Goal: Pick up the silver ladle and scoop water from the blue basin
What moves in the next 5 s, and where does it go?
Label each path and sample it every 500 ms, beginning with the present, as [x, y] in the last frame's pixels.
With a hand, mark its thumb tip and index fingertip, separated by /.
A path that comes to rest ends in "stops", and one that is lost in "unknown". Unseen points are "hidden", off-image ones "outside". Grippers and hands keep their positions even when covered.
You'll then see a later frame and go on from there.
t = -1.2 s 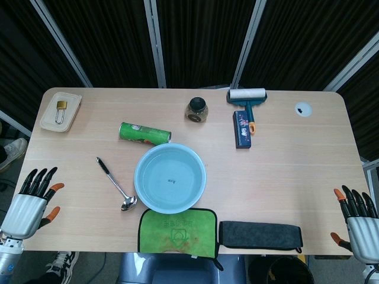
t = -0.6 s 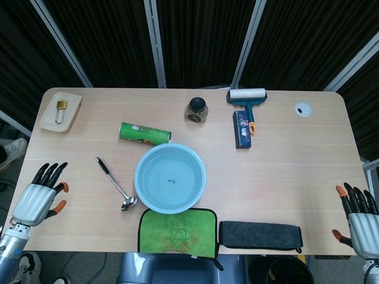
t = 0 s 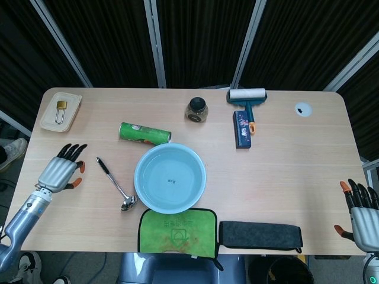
silver ladle with black handle: [117, 185] [117, 185] [117, 185] [118, 185] [120, 185] [119, 185] [119, 185] [119, 186] [119, 191] [120, 210] [120, 219]
left robot hand: [81, 179]/[82, 172] [97, 180]/[99, 174] [105, 181]/[108, 174] [111, 180]/[113, 174] [113, 181]/[115, 175] [110, 179]/[112, 173] [111, 179]/[113, 174] [111, 181]/[113, 176] [109, 189]/[111, 185] [108, 209]/[110, 205] [109, 217]/[111, 212]
right robot hand: [335, 226]/[341, 182] [340, 226]/[347, 182] [343, 226]/[351, 182] [345, 225]/[355, 180] [347, 224]/[357, 180] [346, 224]/[356, 179] [347, 223]/[357, 179] [347, 223]/[358, 179] [345, 224]/[355, 179] [342, 225]/[351, 181] [341, 226]/[349, 182]

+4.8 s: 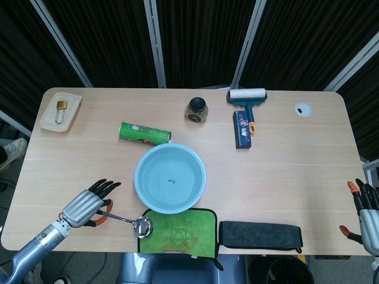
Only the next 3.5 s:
silver ladle with black handle: [117, 218] [125, 220] [134, 206] [136, 184] [139, 171] [146, 168] [155, 169] [161, 173]
left robot hand: [106, 217]/[108, 212] [113, 217]/[115, 212] [122, 204]/[124, 199] [123, 182]/[124, 177] [127, 169]/[128, 165] [134, 167]/[135, 163] [144, 168]/[145, 164] [149, 171]/[151, 167]
right robot hand: [340, 226]/[348, 182] [341, 227]/[349, 182] [342, 228]/[351, 183] [342, 226]/[351, 182] [345, 225]/[354, 181] stops

